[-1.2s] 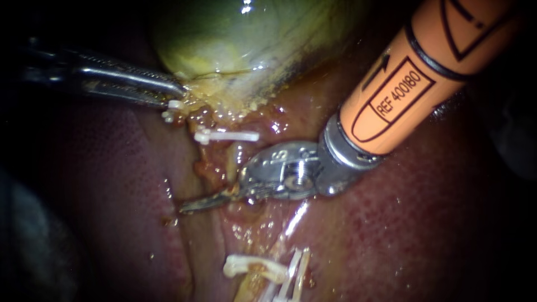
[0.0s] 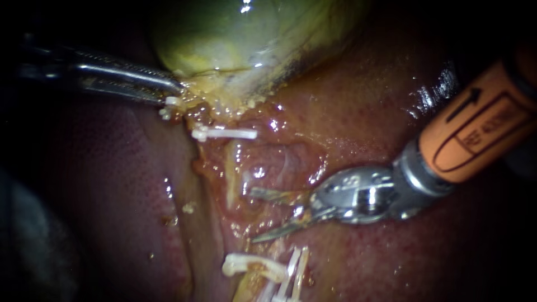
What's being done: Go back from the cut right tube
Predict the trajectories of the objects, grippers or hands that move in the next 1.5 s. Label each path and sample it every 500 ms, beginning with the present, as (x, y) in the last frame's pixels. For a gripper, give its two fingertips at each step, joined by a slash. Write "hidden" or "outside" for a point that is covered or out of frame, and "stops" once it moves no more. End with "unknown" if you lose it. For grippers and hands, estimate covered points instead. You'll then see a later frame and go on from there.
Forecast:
green gallbladder: (254, 42) (254, 42) (256, 46) (258, 52)
left gripper: (185, 86)/(177, 102) (185, 86)/(177, 102) (199, 95)/(190, 111) (222, 110)/(211, 127)
right gripper: (248, 192)/(252, 241) (331, 144)/(330, 198) (338, 143)/(337, 197) (337, 143)/(337, 197)

